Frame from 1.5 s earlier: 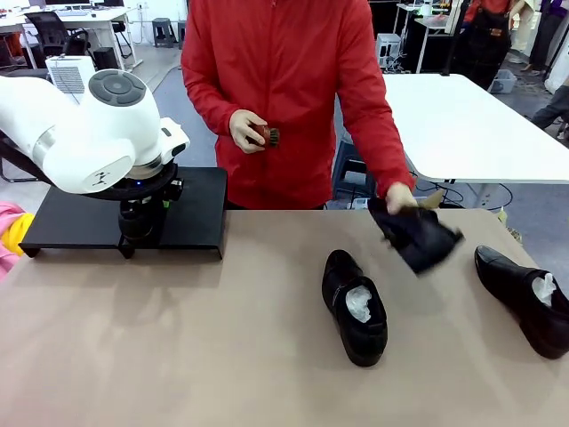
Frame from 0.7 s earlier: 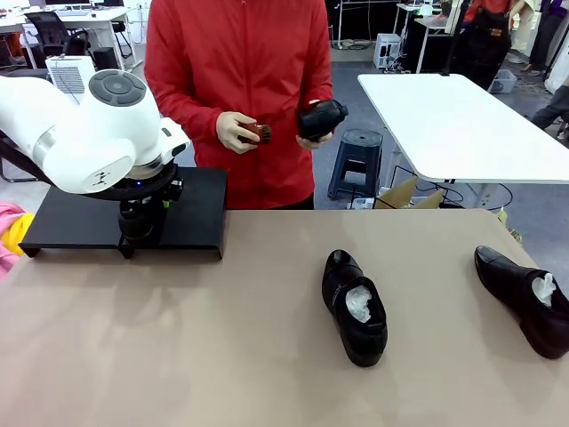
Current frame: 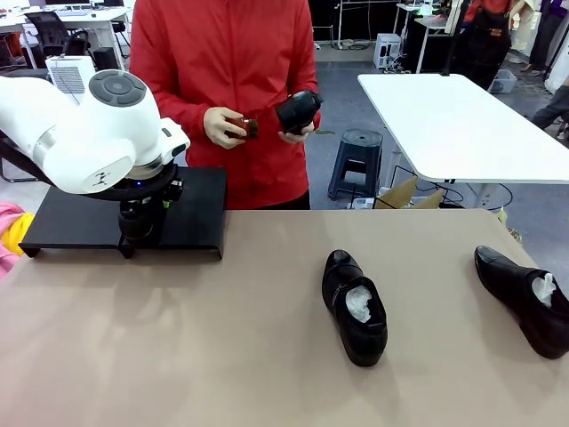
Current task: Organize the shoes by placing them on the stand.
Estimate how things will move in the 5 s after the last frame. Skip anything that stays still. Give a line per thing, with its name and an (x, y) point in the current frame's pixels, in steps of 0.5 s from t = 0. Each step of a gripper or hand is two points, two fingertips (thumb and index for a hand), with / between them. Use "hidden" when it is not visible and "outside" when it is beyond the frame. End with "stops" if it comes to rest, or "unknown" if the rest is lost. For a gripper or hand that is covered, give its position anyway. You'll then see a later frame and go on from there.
black leather shoe: (298, 111) (299, 116) (301, 121) (307, 122) (310, 118) (309, 111) (302, 113) (312, 130) (309, 136) (306, 141) (304, 138)
black leather shoe: (528, 300) (528, 300) (528, 300) (528, 300) (528, 300) (528, 300) (528, 300) (528, 300) (528, 300) (528, 300) (531, 277)
brown wooden shoe brush: (242, 128) (263, 117) (284, 105) (294, 100) (295, 99) (286, 98) (281, 86) (282, 116) (290, 127) (298, 125) (294, 117)
hand on the left: (243, 116)/(245, 134) (267, 104)/(263, 123) (291, 93)/(280, 112) (303, 88)/(291, 107) (303, 87)/(293, 106) (296, 88)/(284, 108) (285, 78)/(277, 99) (286, 100)/(292, 113) (296, 111)/(301, 125) (303, 111)/(312, 121) (295, 104)/(306, 113)
hand on the right: (292, 96)/(311, 129) (304, 100)/(313, 133) (316, 104)/(314, 137) (322, 107)/(318, 140) (324, 107)/(318, 138) (326, 100)/(318, 131) (322, 116)/(318, 134) (328, 118)/(334, 128) (322, 123)/(327, 131) (320, 127)/(326, 134) (319, 123)/(326, 135)
robot's right gripper: outside (563, 270)/(515, 274) (541, 256)/(494, 262) (544, 267)/(497, 277) (555, 258)/(503, 267) (557, 280)/(501, 287) (552, 298)/(498, 304) (551, 310)/(499, 315) (553, 313)/(505, 319) (537, 315)/(512, 318) (526, 316)/(523, 316)

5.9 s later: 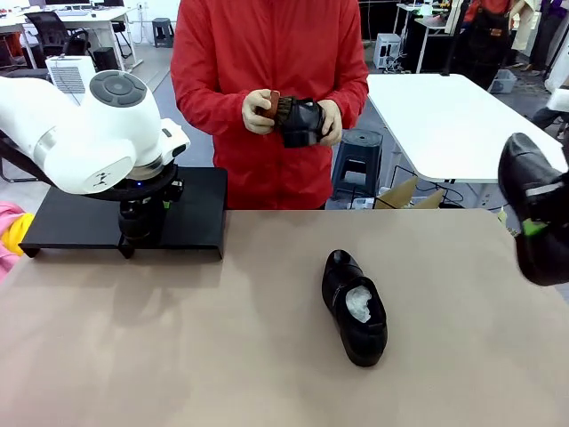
black leather shoe: (301, 122) (318, 99) (325, 104) (326, 107) (329, 103) (332, 97) (335, 98) (340, 103) (338, 105) (337, 104) (344, 108)
black leather shoe: (539, 210) (469, 260) (452, 262) (376, 273) (330, 294) (295, 316) (279, 326) stops
brown wooden shoe brush: (276, 107) (288, 96) (292, 92) (299, 91) (303, 89) (307, 88) (314, 82) (309, 88) (303, 91) (305, 88) (306, 95)
hand on the left: (269, 92)/(270, 107) (289, 86)/(287, 106) (296, 82)/(291, 102) (305, 80)/(299, 100) (311, 80)/(304, 101) (315, 82)/(309, 102) (321, 75)/(314, 96) (316, 78)/(307, 98) (312, 79)/(301, 99) (316, 76)/(305, 96) (318, 83)/(306, 101)
hand on the right: (317, 105)/(324, 133) (328, 75)/(347, 115) (332, 79)/(344, 128) (335, 85)/(336, 135) (338, 87)/(338, 132) (341, 88)/(342, 128) (342, 89)/(342, 129) (345, 89)/(352, 133) (344, 88)/(343, 129) (344, 86)/(335, 123) (352, 86)/(367, 133)
robot's left gripper: (167, 204)/(143, 201) (167, 204)/(143, 200) (168, 198)/(144, 195) (160, 161)/(133, 157) (162, 195)/(132, 196) (162, 205)/(131, 206) stops
robot's right gripper: (535, 229)/(532, 229) (440, 289)/(437, 289) (444, 282)/(442, 282) (367, 288)/(365, 288) (283, 343)/(281, 343) (269, 348)/(267, 349) (260, 346)/(254, 346) (265, 338)/(233, 339) (277, 333)/(225, 332) stops

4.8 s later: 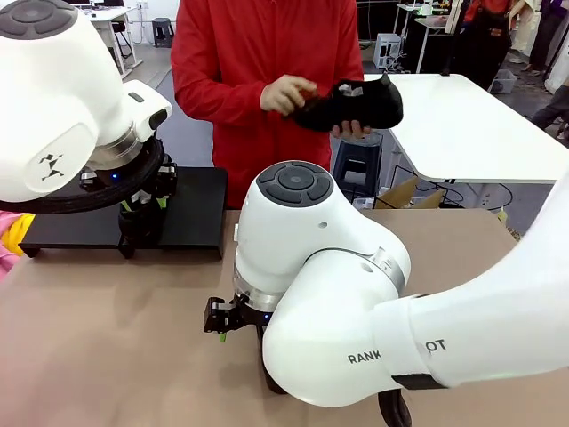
black leather shoe: (348, 104) (346, 109) (352, 110) (352, 112) (366, 109) (362, 105) (353, 101) (344, 109) (347, 114) (346, 120) (358, 113)
black leather shoe: (278, 328) (278, 328) (278, 328) (278, 328) (278, 328) (278, 328) (278, 328) (278, 328) (278, 328) (277, 328) (243, 268)
brown wooden shoe brush: (303, 98) (310, 98) (309, 110) (304, 112) (303, 110) (303, 105) (303, 98) (308, 94) (310, 103) (324, 98) (311, 120)
hand on the left: (316, 86)/(303, 105) (322, 85)/(310, 101) (322, 97)/(309, 111) (318, 97)/(305, 113) (312, 95)/(302, 114) (309, 94)/(302, 113) (308, 91)/(303, 109) (319, 78)/(308, 97) (324, 90)/(312, 106) (340, 79)/(327, 94) (325, 104)/(313, 119)
hand on the right: (354, 84)/(367, 131) (348, 89)/(369, 129) (346, 89)/(373, 126) (354, 86)/(373, 130) (364, 87)/(389, 130) (361, 85)/(380, 129) (354, 82)/(365, 129) (350, 87)/(361, 134) (350, 91)/(369, 133) (347, 92)/(375, 122) (352, 87)/(383, 122)
robot's left gripper: (163, 203)/(132, 204) (164, 203)/(133, 204) (183, 222)/(149, 227) (201, 247)/(165, 254) (225, 287)/(190, 293) (254, 310)/(221, 315) (273, 324)/(243, 325) (273, 334)/(243, 335) (265, 336)/(256, 336) (262, 335)/(260, 335) (232, 280)/(229, 281)
robot's right gripper: (276, 335)/(224, 335) (273, 342)/(219, 347) (317, 273)/(255, 272) (376, 261)/(312, 252) (454, 240)/(386, 225) (565, 227)/(489, 198) (558, 226)/(482, 199) stops

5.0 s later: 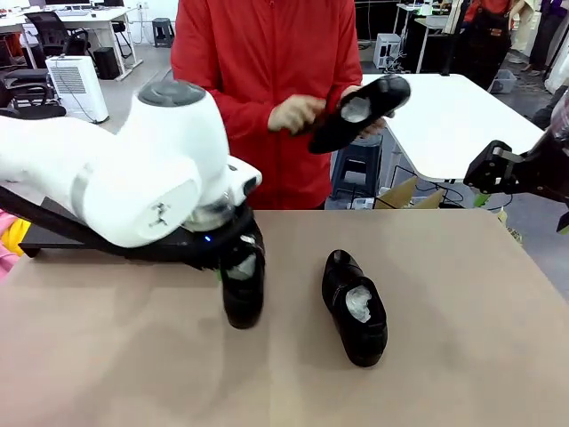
black leather shoe: (358, 113) (354, 110) (361, 100) (356, 91) (355, 92) (356, 97) (351, 122) (340, 134) (343, 149) (371, 203) (409, 283)
black leather shoe: (243, 268) (214, 233) (205, 216) (193, 189) (196, 187) (194, 191) (191, 196) stops
brown wooden shoe brush: (311, 120) (321, 98) (319, 96) (320, 95) (318, 96) (306, 103) (277, 113) (252, 118) (247, 121) (256, 127) (271, 134)
hand on the left: (325, 104)/(313, 119) (336, 82)/(324, 98) (327, 86)/(318, 103) (327, 93)/(322, 109) (327, 95)/(322, 110) (307, 95)/(311, 111) (276, 101)/(282, 121) (251, 107)/(257, 128) (247, 110)/(252, 131) (257, 115)/(261, 137) (272, 121)/(273, 144)
hand on the right: (352, 87)/(383, 122) (355, 86)/(377, 125) (361, 85)/(370, 123) (357, 84)/(367, 116) (358, 84)/(368, 115) (359, 85)/(372, 121) (365, 104)/(352, 141) (349, 110)/(327, 146) (342, 124)/(344, 149) (363, 178)/(391, 195) (392, 255)/(437, 278)
robot's left gripper: (232, 280)/(229, 281) (189, 231)/(187, 231) (191, 234)/(189, 234) (174, 197)/(172, 197) (184, 192)/(182, 192) (179, 198)/(177, 198) (177, 200)/(175, 200) (186, 197)/(164, 198) (193, 193)/(158, 194) (193, 193)/(158, 195) (197, 184)/(161, 186)

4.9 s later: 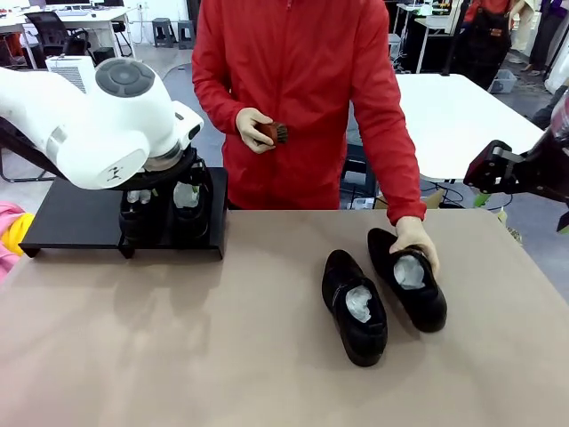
black leather shoe: (408, 278) (411, 299) (411, 308) stops
brown wooden shoe brush: (271, 133) (271, 137) (267, 137) (259, 134) (251, 131) (245, 130) (247, 131) (257, 134) (258, 137) (254, 140) (254, 141)
hand on the left: (272, 120)/(273, 143) (272, 124)/(271, 147) (267, 124)/(267, 147) (259, 122)/(261, 144) (251, 119)/(255, 141) (245, 119)/(250, 140) (245, 121)/(250, 142) (253, 125)/(258, 146) (254, 128)/(258, 149) (252, 131)/(254, 152) (251, 132)/(254, 154)
hand on the right: (391, 251)/(437, 274) (396, 269)/(440, 292) (384, 262)/(421, 280) (362, 238)/(387, 248) (340, 213)/(354, 215) (322, 198)/(330, 198) (317, 195)/(325, 197) (327, 200)/(336, 204) (327, 206)/(338, 208) stops
robot's left gripper: (195, 189)/(160, 191) (196, 163)/(156, 165) (220, 203)/(179, 199) (180, 231)/(140, 223) stops
robot's right gripper: (559, 226)/(482, 199) (558, 226)/(482, 199) (559, 226)/(482, 199) (559, 226)/(482, 199) (559, 226)/(482, 199) (514, 240)/(443, 221) (454, 275)/(393, 266) (441, 284)/(394, 283) (429, 287)/(401, 287) (407, 294)/(381, 296) (395, 303)/(371, 305)

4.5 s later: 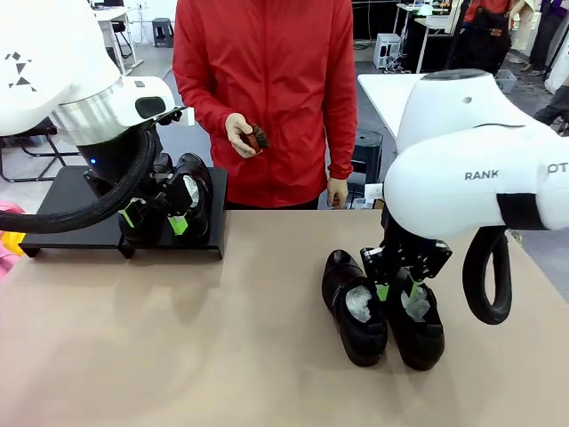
black leather shoe: (355, 308) (355, 308) (355, 308) (355, 308) (353, 306) (332, 307) (282, 311) (251, 315) (246, 316) stops
robot's left gripper: (181, 230)/(141, 222) (181, 230)/(141, 222) (181, 230)/(141, 222) (181, 230)/(141, 222) (181, 230)/(141, 222) (181, 230)/(141, 222) (157, 208)/(114, 204) (161, 212)/(118, 208) stops
robot's right gripper: (407, 294)/(381, 296) (395, 303)/(371, 305) (389, 310)/(365, 312) (382, 312)/(367, 313) (377, 315)/(376, 316) (361, 311)/(360, 311) (301, 326)/(299, 326) (258, 325)/(256, 325) (272, 312)/(252, 309) (288, 304)/(245, 291) (292, 312)/(245, 297)

